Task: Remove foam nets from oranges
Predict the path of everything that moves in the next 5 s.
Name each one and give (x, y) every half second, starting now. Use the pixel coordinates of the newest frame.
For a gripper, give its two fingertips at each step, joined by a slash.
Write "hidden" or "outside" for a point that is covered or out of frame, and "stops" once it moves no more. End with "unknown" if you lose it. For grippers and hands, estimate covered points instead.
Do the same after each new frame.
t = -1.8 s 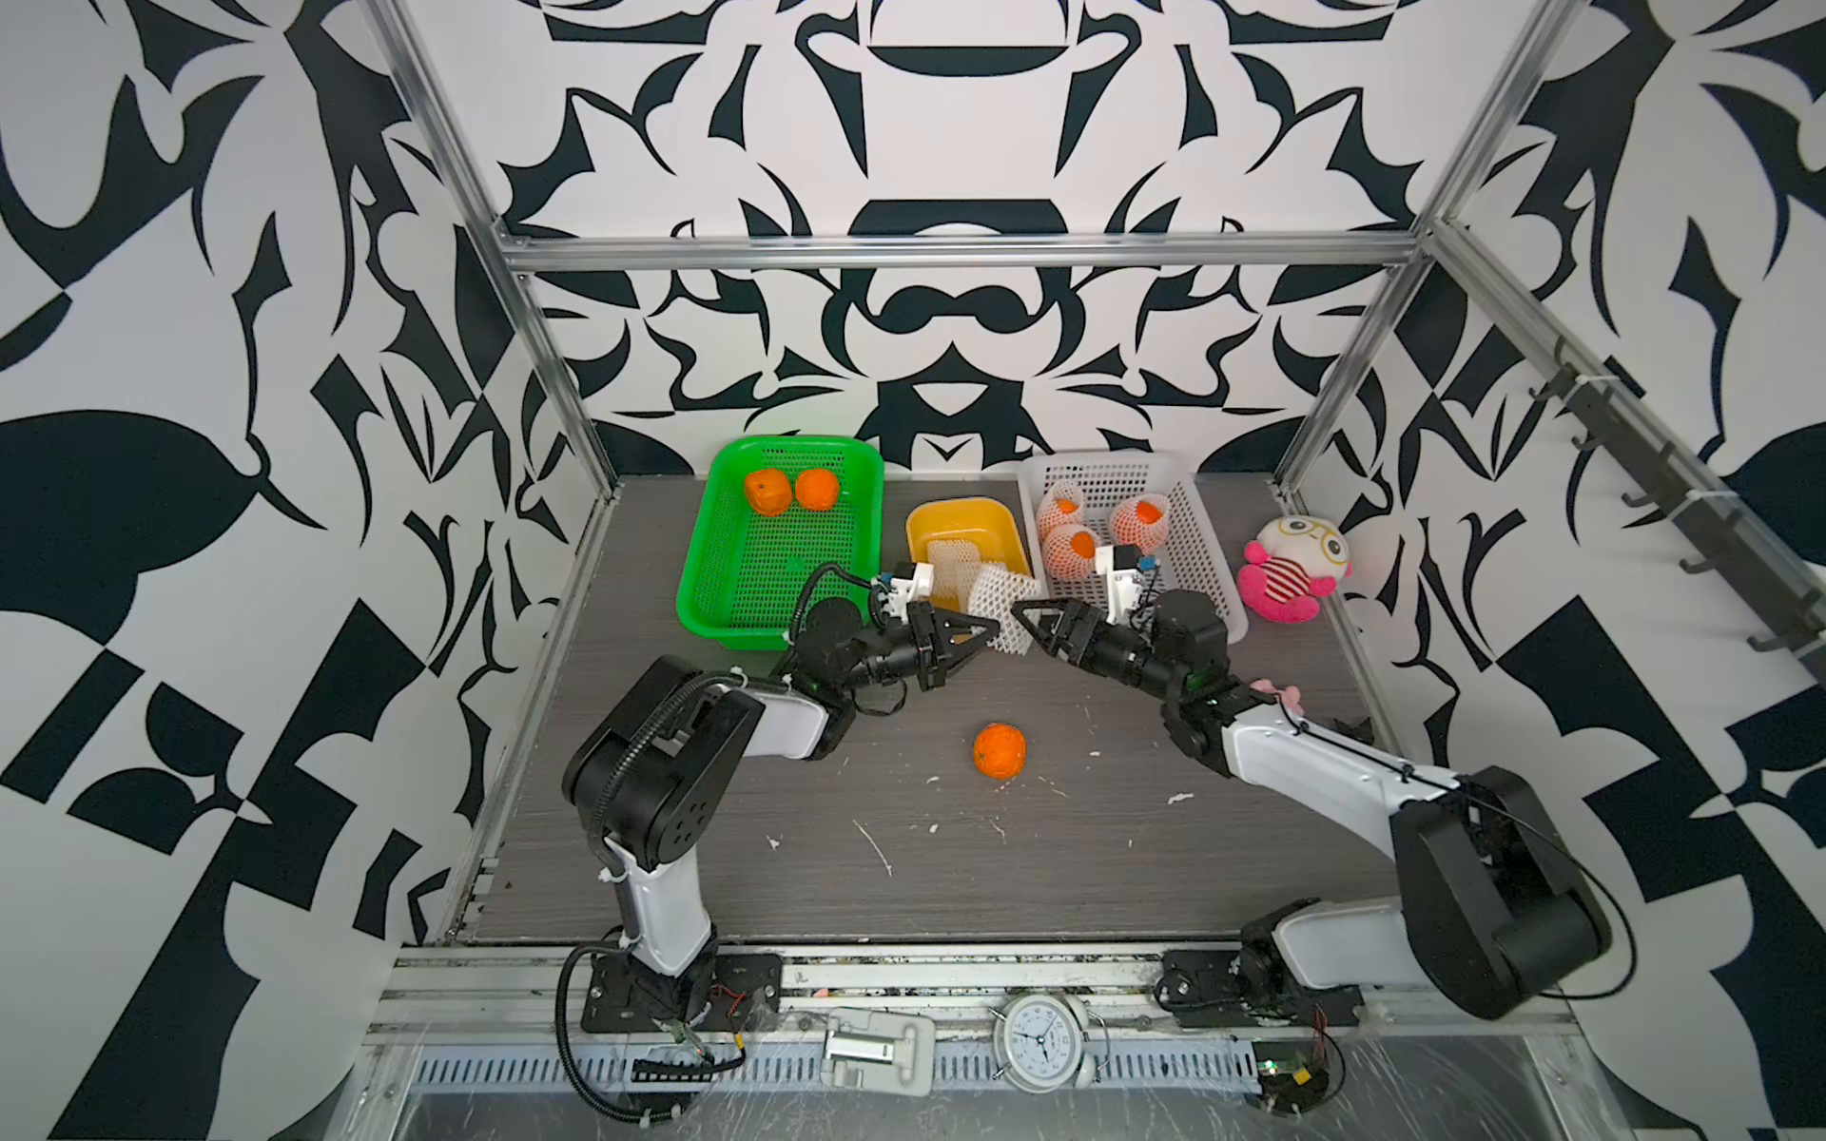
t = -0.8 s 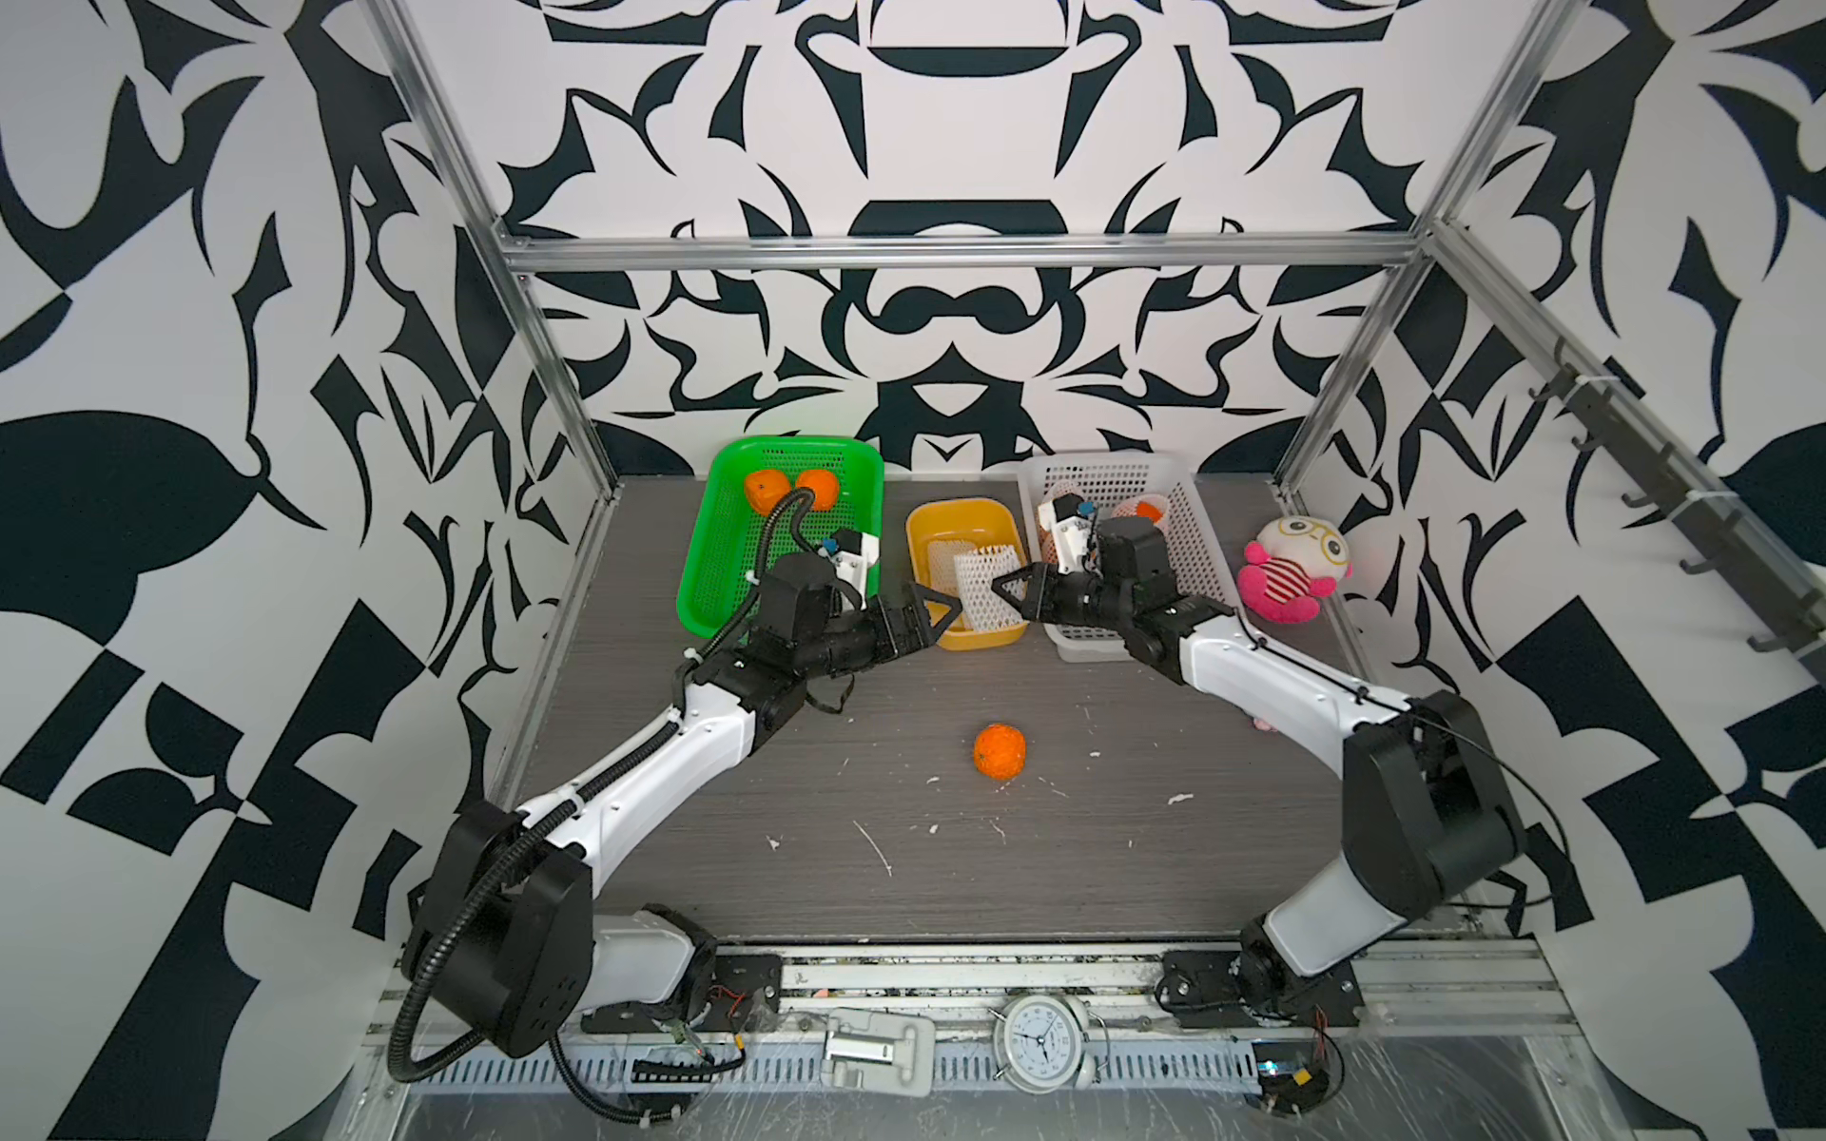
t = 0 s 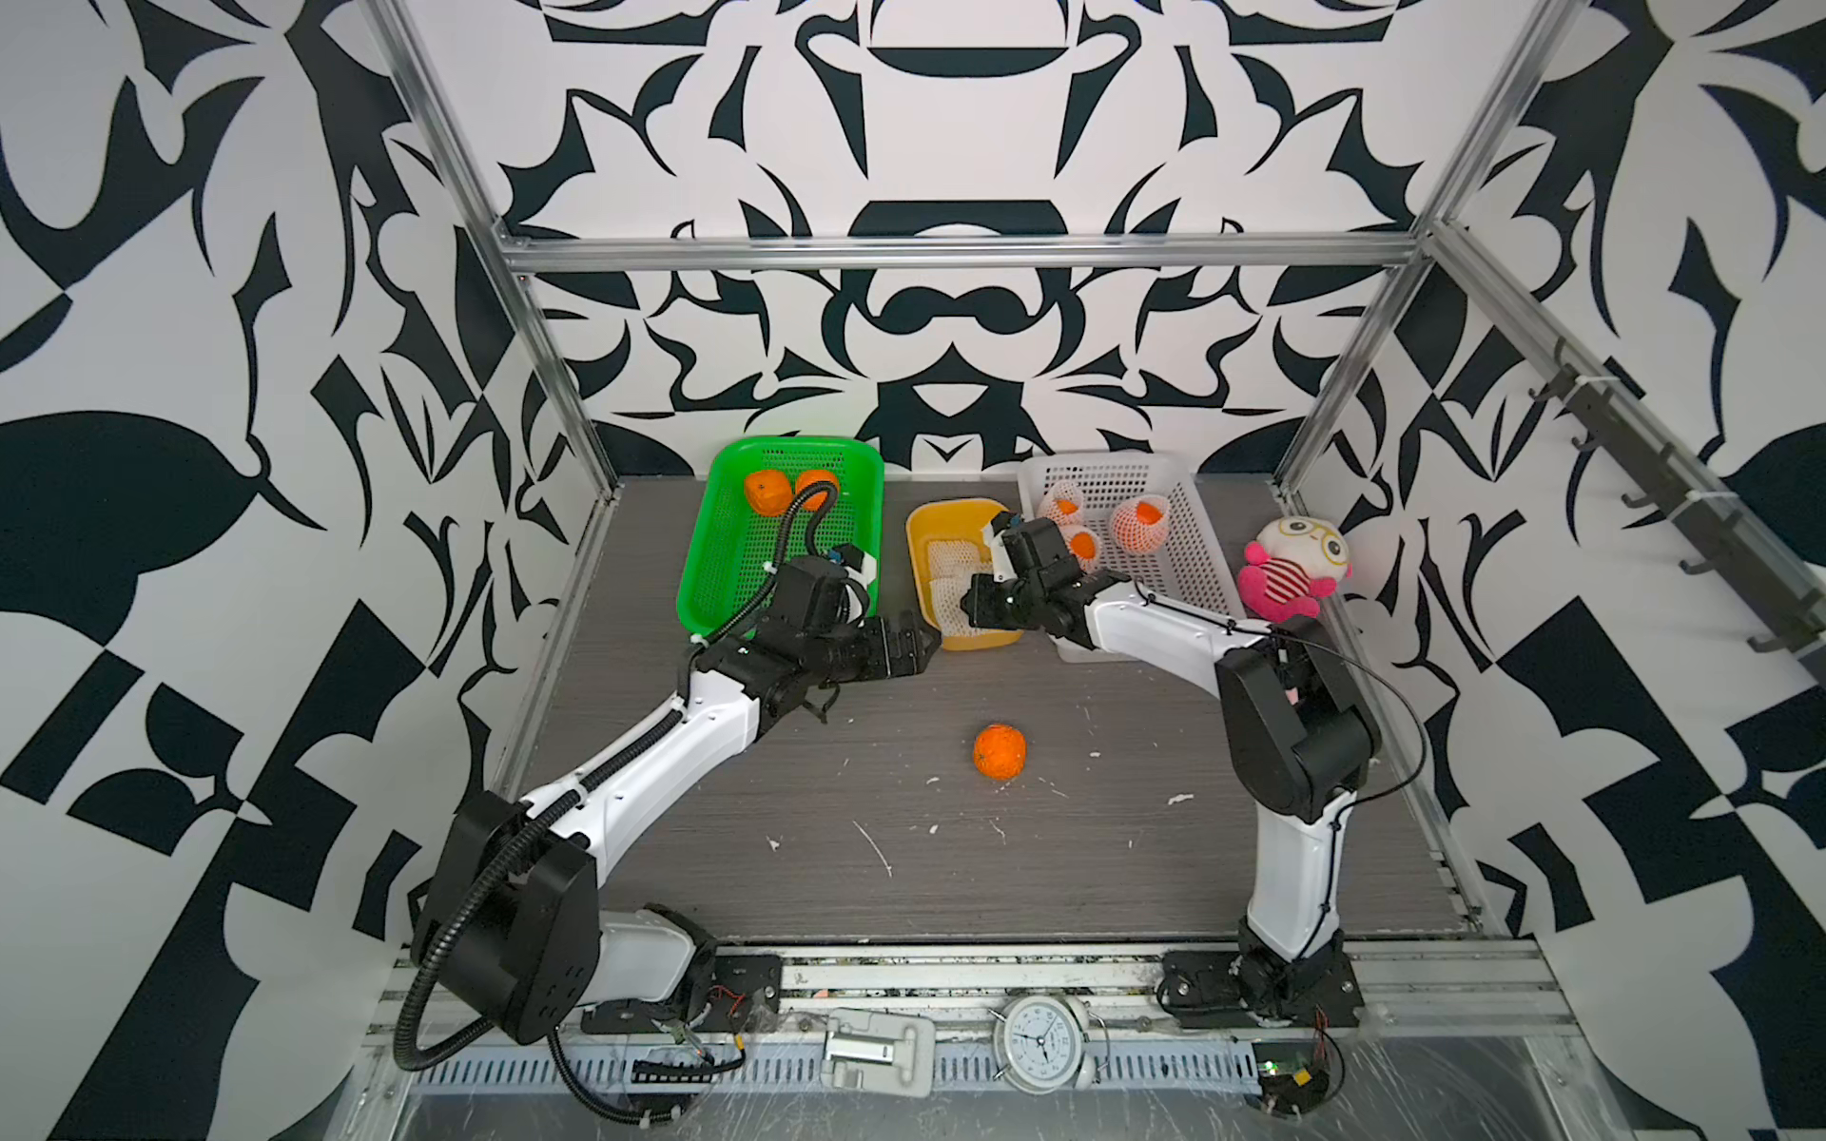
orange: (999, 750) (999, 750) (999, 750) (999, 750) (999, 750) (999, 753) (997, 754) (996, 756) (929, 667) hidden hidden
robot's left gripper: (878, 648)/(940, 638) (883, 647)/(944, 637) (884, 646)/(945, 636) (880, 661)/(942, 652) (936, 720)/(1004, 736) (966, 735)/(1030, 761) (971, 748)/(1029, 770) (982, 751)/(1023, 766) (940, 698)/(982, 703) (789, 554)/(833, 555) (750, 532)/(787, 541)
robot's right gripper: (962, 597)/(969, 597) (947, 595)/(959, 596) (938, 583)/(973, 583) (948, 567)/(992, 566) (1041, 675)/(1105, 672) (1079, 736)/(1144, 738) (1075, 733)/(1138, 736) (1071, 734)/(1133, 738) (1053, 697)/(1114, 690) (1001, 651)/(1057, 638) (976, 641)/(1027, 627)

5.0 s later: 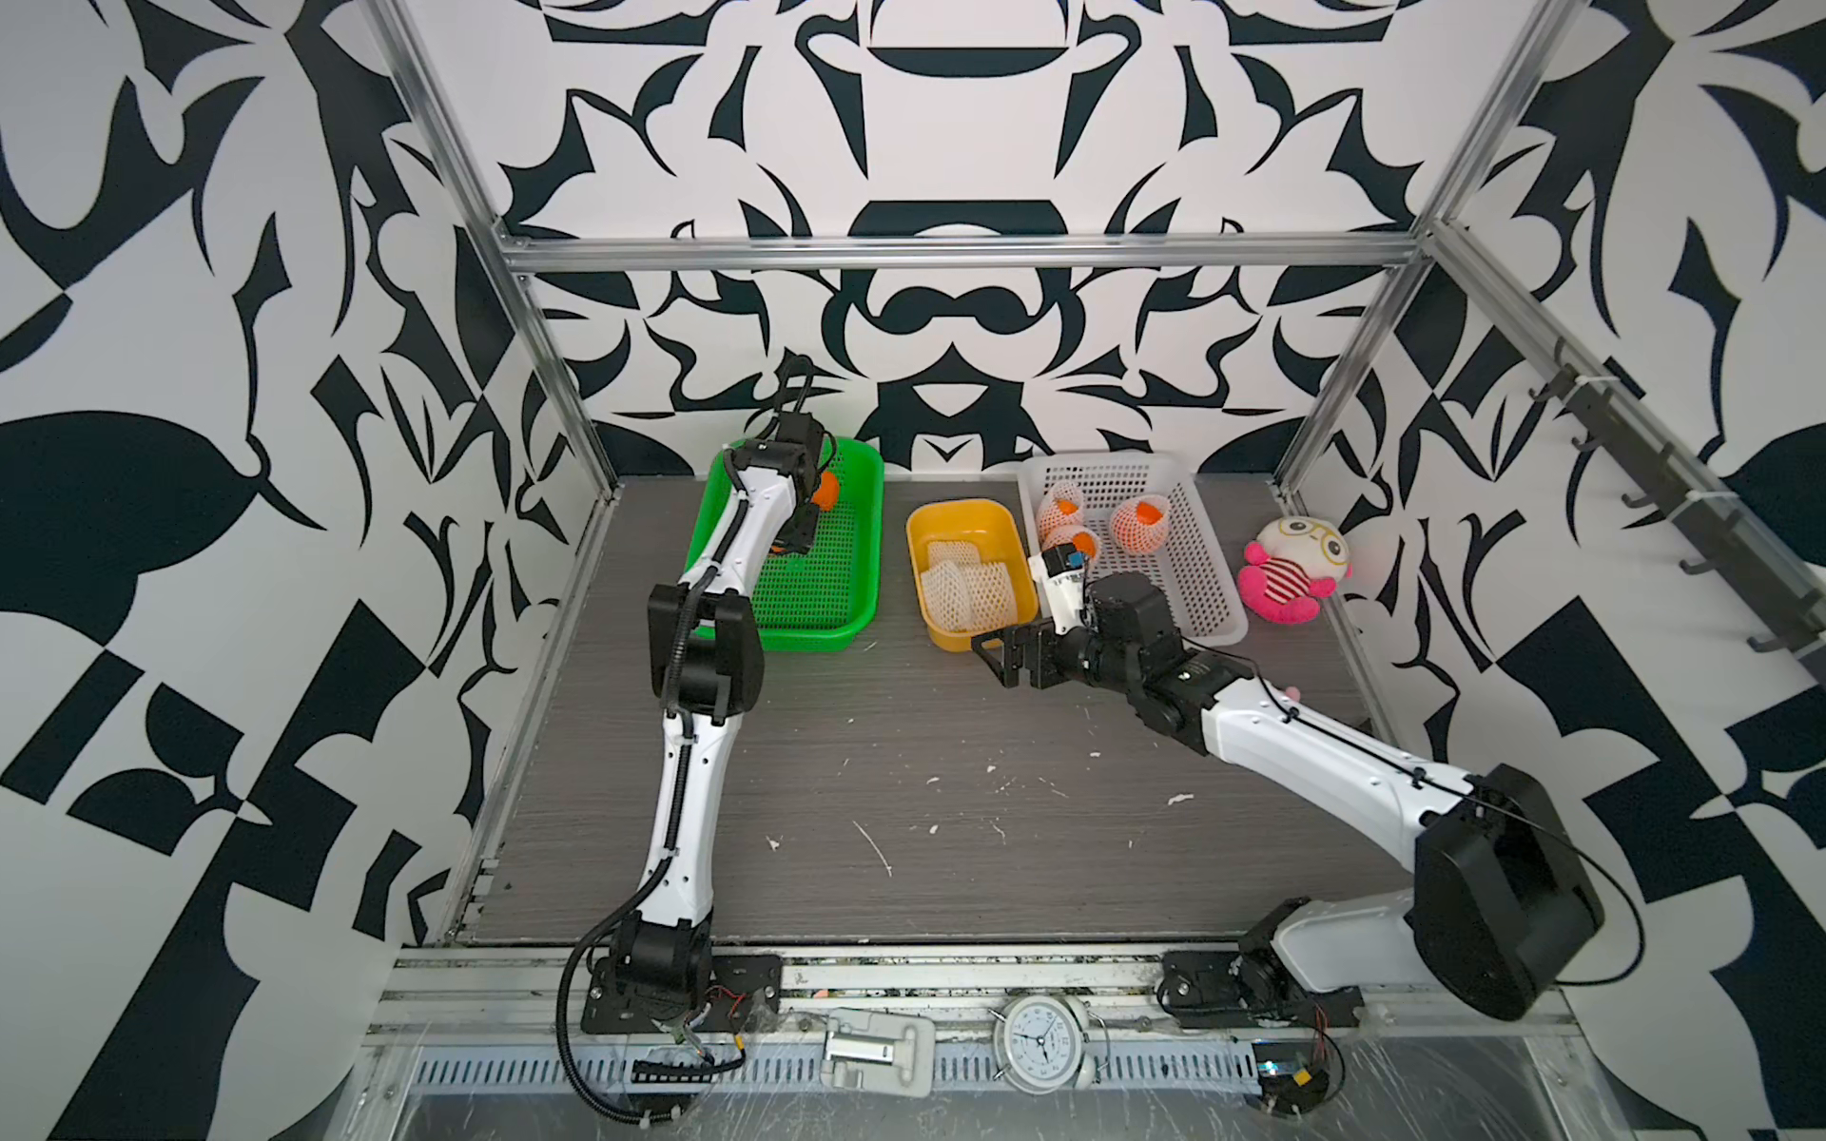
robot's left gripper: (750, 532)/(787, 541) (732, 530)/(769, 540) (728, 531)/(774, 545) (734, 531)/(792, 550) (737, 525)/(795, 545) (748, 528)/(813, 546) (795, 579)/(869, 589) (822, 617)/(897, 617) (851, 617)/(920, 610) (879, 611)/(942, 597) (882, 615)/(944, 601)
robot's right gripper: (976, 641)/(1027, 627) (971, 643)/(1022, 630) (970, 644)/(1019, 632) (969, 643)/(1019, 631) (971, 644)/(1021, 633) (985, 646)/(1039, 635) (1066, 607)/(1127, 608) (1075, 585)/(1130, 597) (1057, 551)/(1111, 562) (1047, 532)/(1099, 545) (1046, 545)/(1086, 556)

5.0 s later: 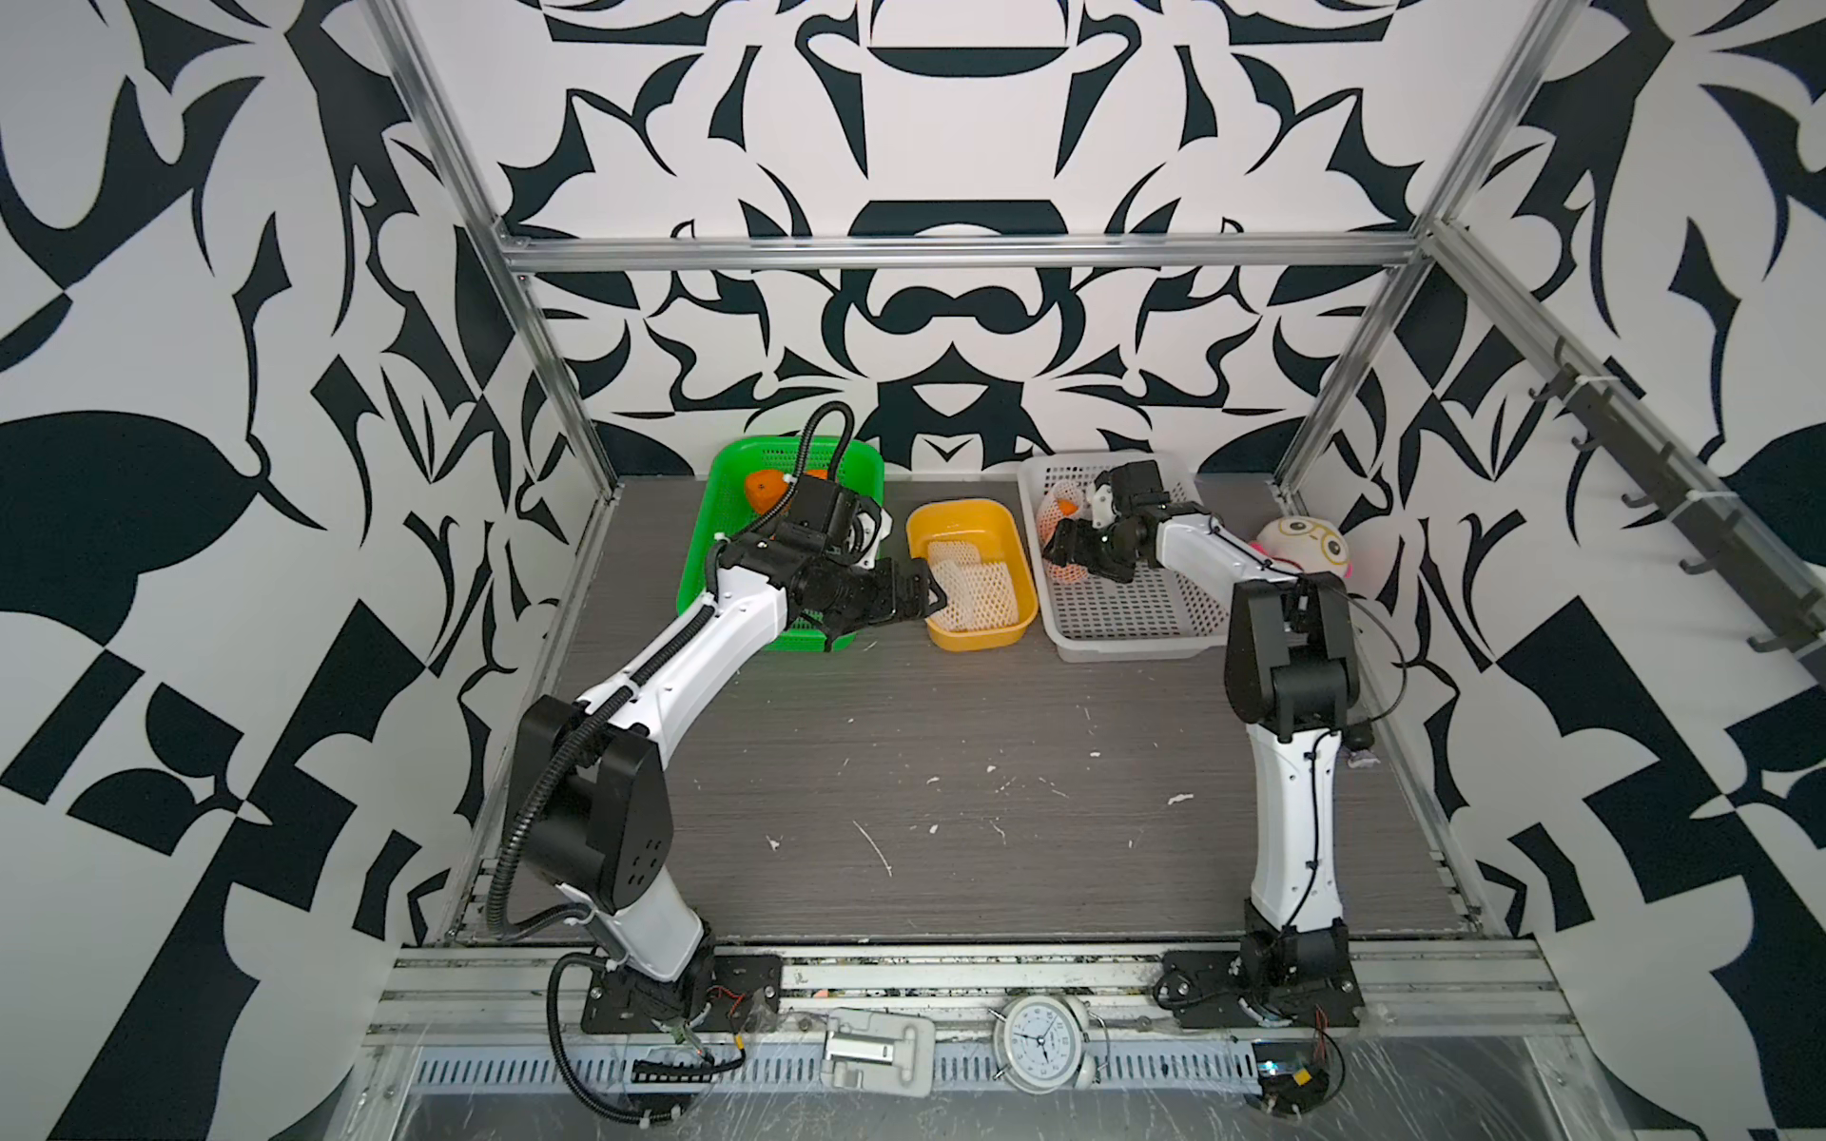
orange: (1073, 556) (1078, 551) (1058, 592) (1007, 699) (969, 754) (947, 776) (947, 776) (968, 787) stops
white foam net: (1073, 556) (1078, 551) (1058, 592) (1007, 699) (969, 754) (947, 776) (947, 776) (968, 787) stops
robot's left gripper: (882, 615)/(944, 601) (880, 616)/(942, 601) (868, 624)/(931, 608) (854, 682)/(916, 660) (837, 724)/(899, 701) (833, 737)/(895, 713) (841, 734)/(900, 709) (845, 736)/(903, 710) (857, 748)/(911, 721) (886, 795)/(922, 757) (890, 803)/(927, 764)
robot's right gripper: (1045, 545)/(1087, 557) (1058, 543)/(1092, 552) (1068, 555)/(1108, 556) (990, 712)/(1026, 694) (942, 787)/(976, 764) (928, 790)/(962, 768) (923, 796)/(967, 767) (923, 788)/(976, 753) (939, 785)/(996, 745) (963, 803)/(1017, 762) (955, 790)/(1007, 758)

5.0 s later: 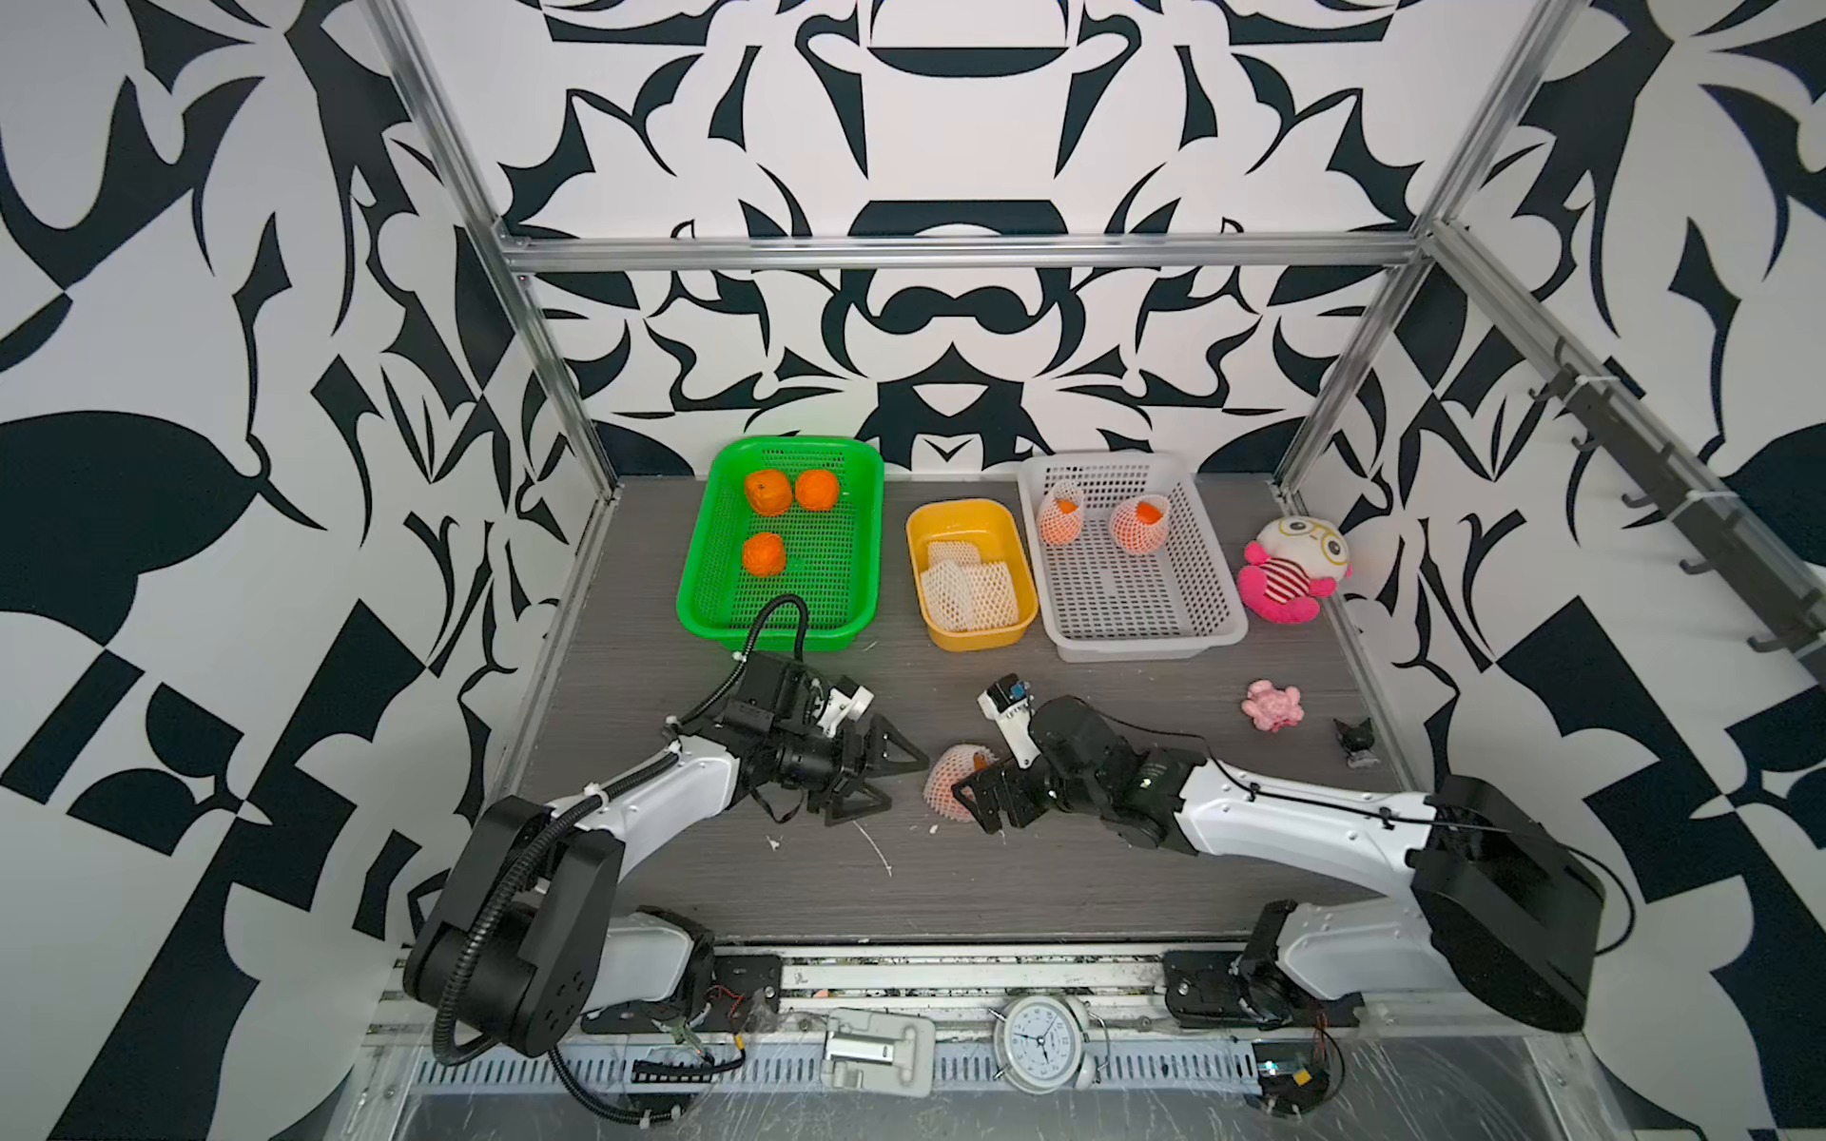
white foam net: (962, 782) (959, 779) (956, 773) (956, 771) (959, 767) (963, 759) (966, 748) (961, 745) (959, 743) (957, 742) (954, 725)
robot's left gripper: (890, 803)/(927, 764) (885, 805)/(925, 767) (885, 806)/(926, 768) (884, 807)/(925, 769) (884, 800)/(926, 764) (880, 792)/(925, 763) (890, 722)/(929, 720) (924, 728)/(959, 771) (940, 737)/(969, 781) (945, 749)/(963, 775) (946, 754)/(952, 758)
robot's right gripper: (955, 790)/(1007, 758) (958, 788)/(990, 769) (967, 780)/(982, 771) (970, 774)/(976, 770) (967, 759)/(970, 757) (973, 759)/(975, 757) (979, 739)/(979, 739) (973, 743)/(973, 743) (973, 741)/(973, 741) (969, 738)/(969, 738) (969, 726)/(972, 721)

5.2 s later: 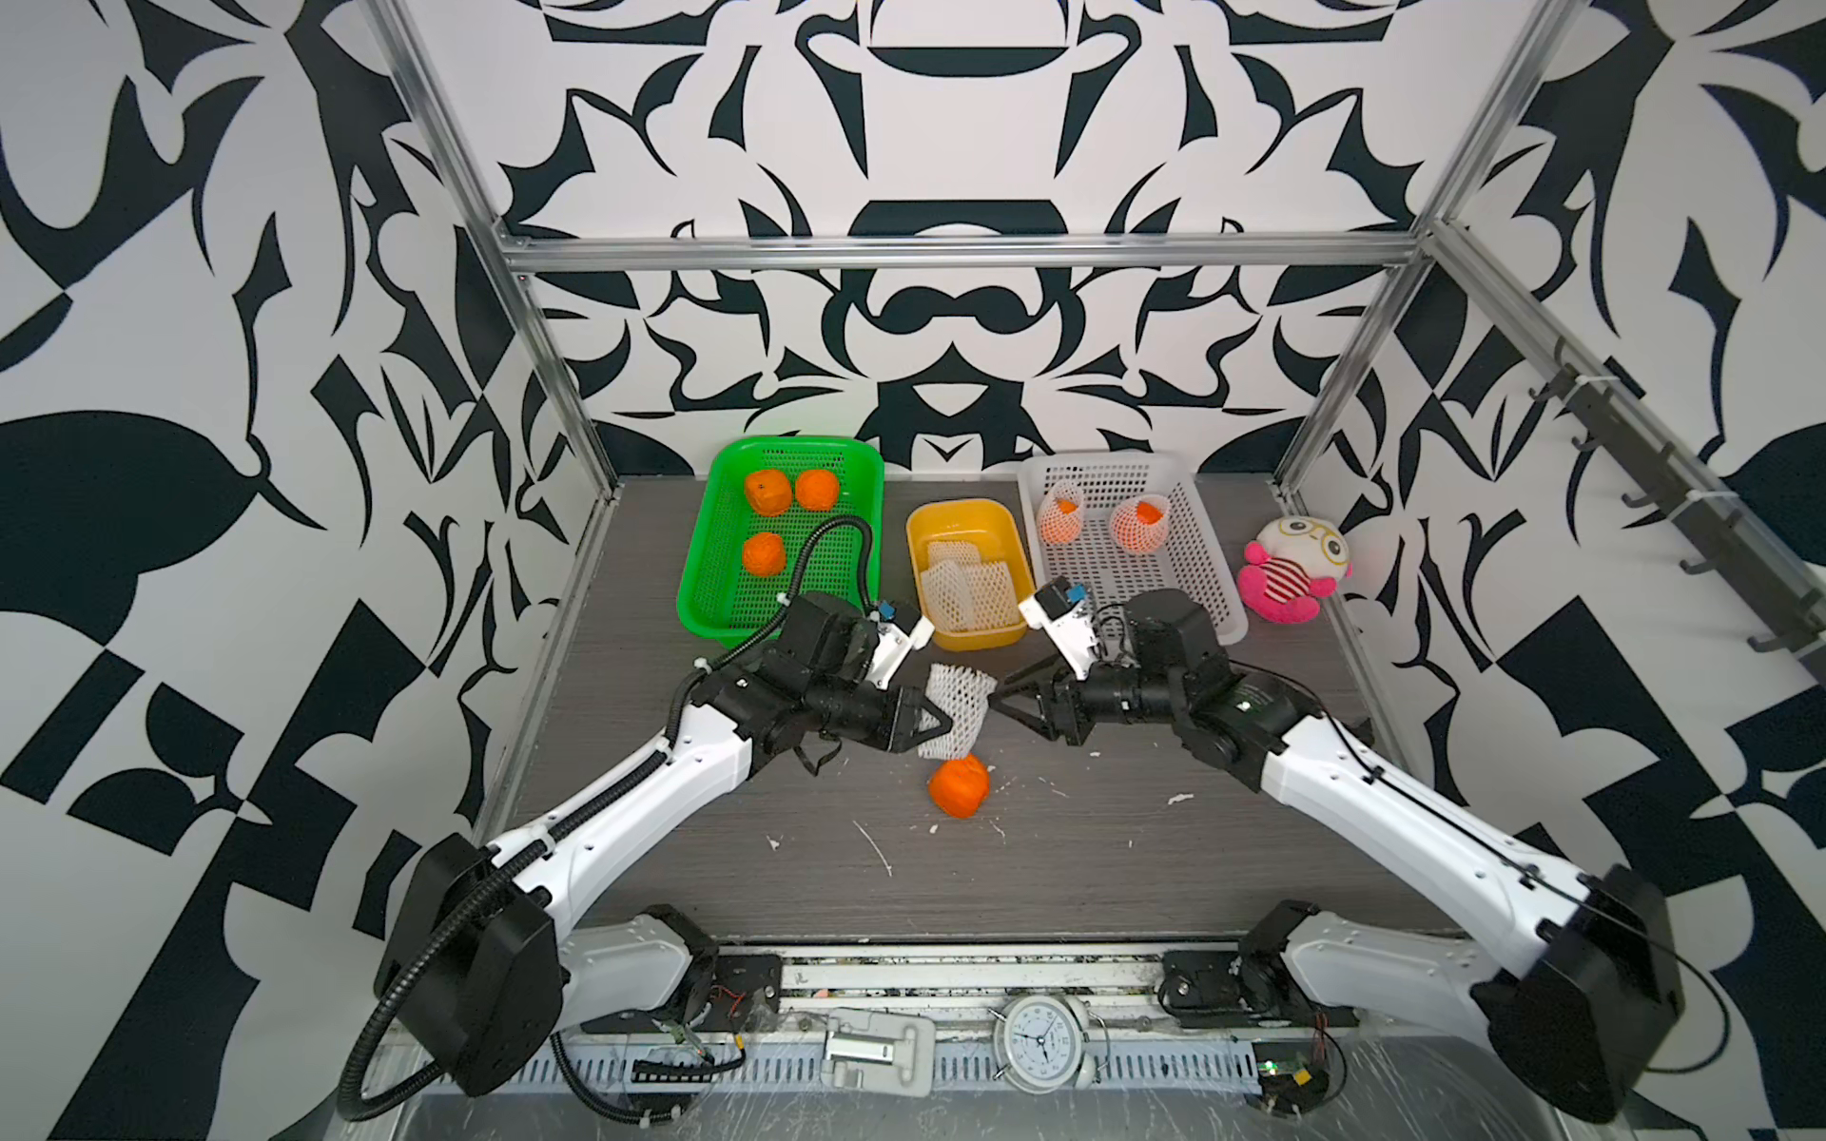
white foam net: (953, 710) (976, 675) (981, 670) (999, 643) (997, 576) (987, 532) (980, 526) (966, 525) stops
robot's left gripper: (948, 726)/(952, 727) (975, 689)/(977, 688) (979, 687)/(981, 685) (932, 686)/(974, 669) (905, 677)/(957, 662) (898, 670)/(951, 660) stops
robot's right gripper: (990, 700)/(1003, 683) (1005, 690)/(1028, 677) (996, 676)/(1005, 674) (1013, 647)/(1014, 647) (1010, 582)/(1010, 582) (993, 514)/(993, 514) (988, 509)/(989, 509) (963, 519)/(963, 518) (957, 543)/(963, 515) (954, 544)/(962, 507) (953, 537)/(963, 495)

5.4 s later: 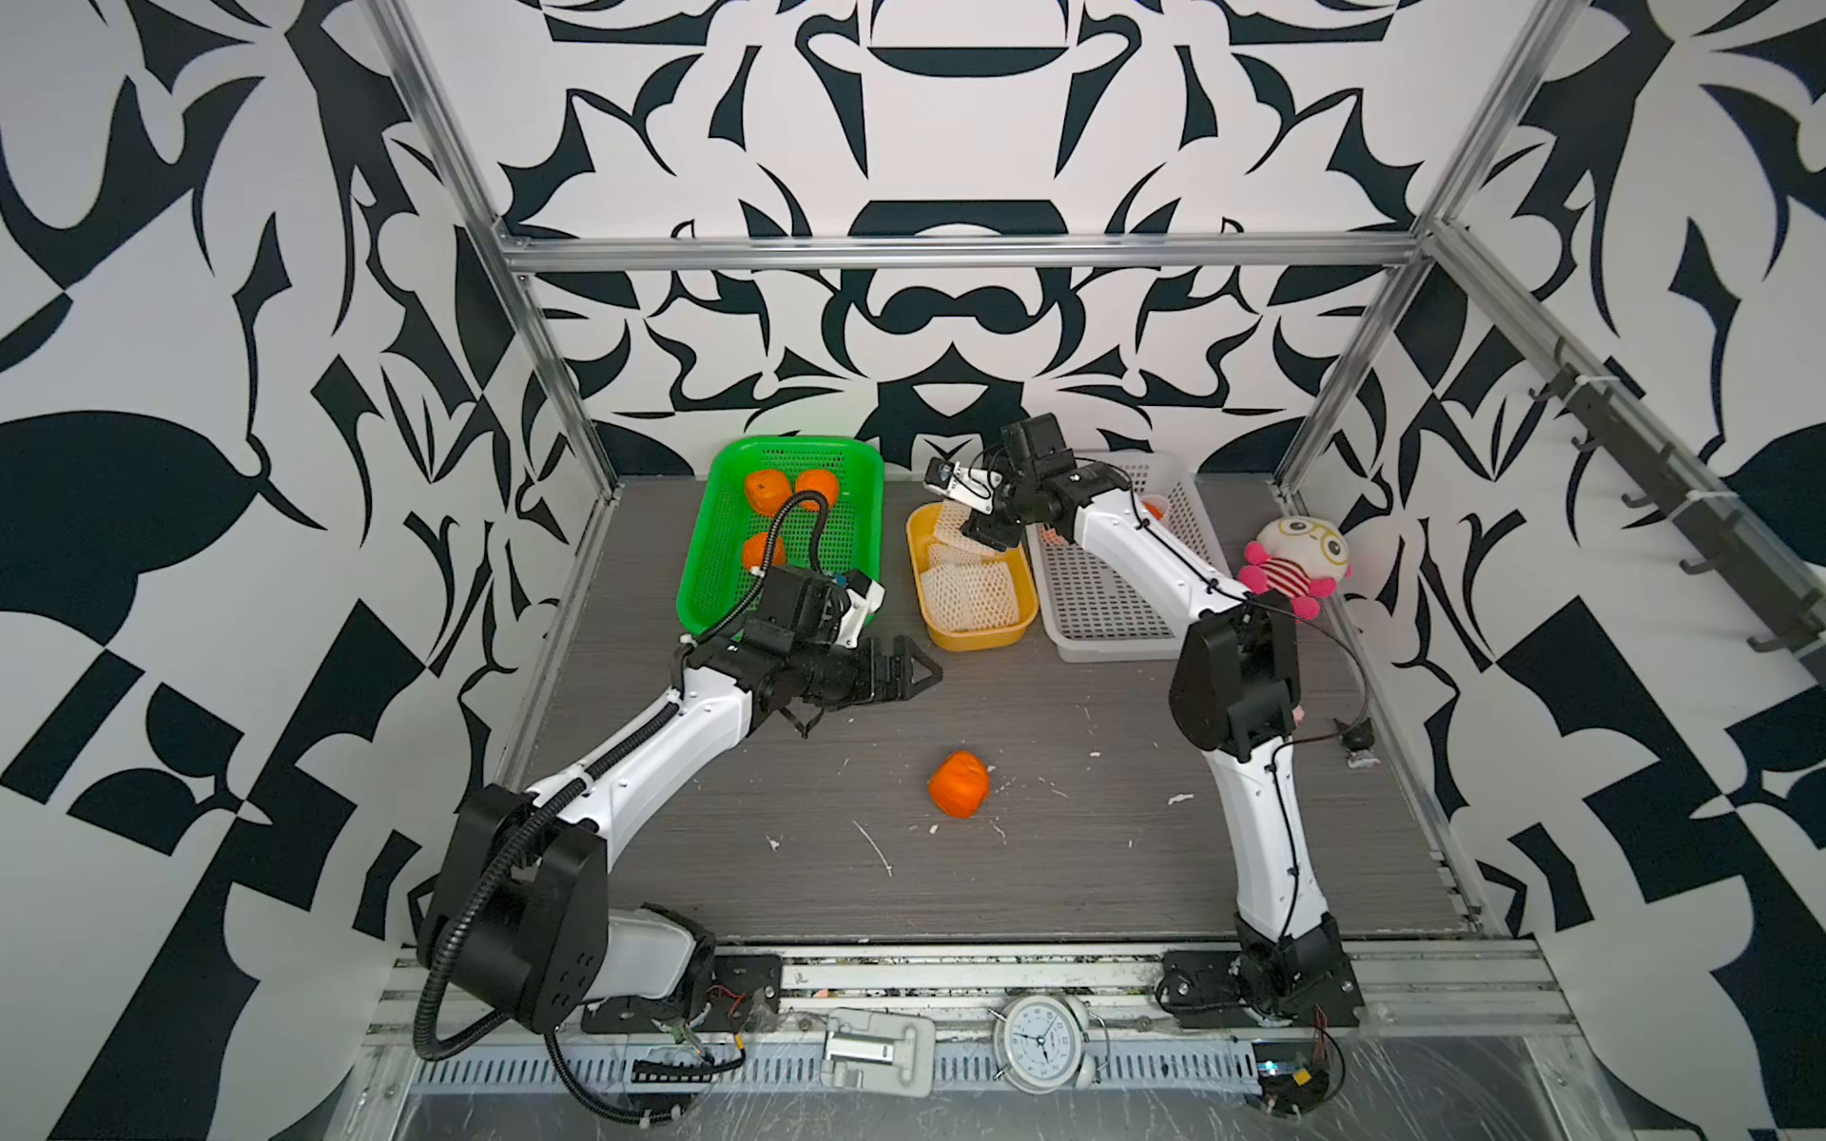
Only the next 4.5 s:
orange: (959, 784) (959, 784) (959, 784) (959, 784) (959, 787) (959, 790) (959, 790) (920, 739) (861, 623) (830, 556)
robot's left gripper: (886, 684)/(940, 674) (888, 722)/(951, 725) (910, 748)/(981, 765) (927, 772)/(999, 799) (926, 785)/(997, 818) (929, 778)/(994, 809) (935, 777)/(984, 802) (918, 749)/(967, 770) (821, 609)/(871, 614) (809, 544)/(851, 550)
robot's right gripper: (955, 518)/(971, 475) (990, 573)/(1052, 542) (1030, 725)/(1097, 711) (1034, 746)/(1099, 739) (1034, 745)/(1098, 739) (1031, 746)/(1094, 740) (1028, 747)/(1092, 742) (1021, 738)/(1083, 728) (988, 702)/(1049, 681) (965, 691)/(1024, 666)

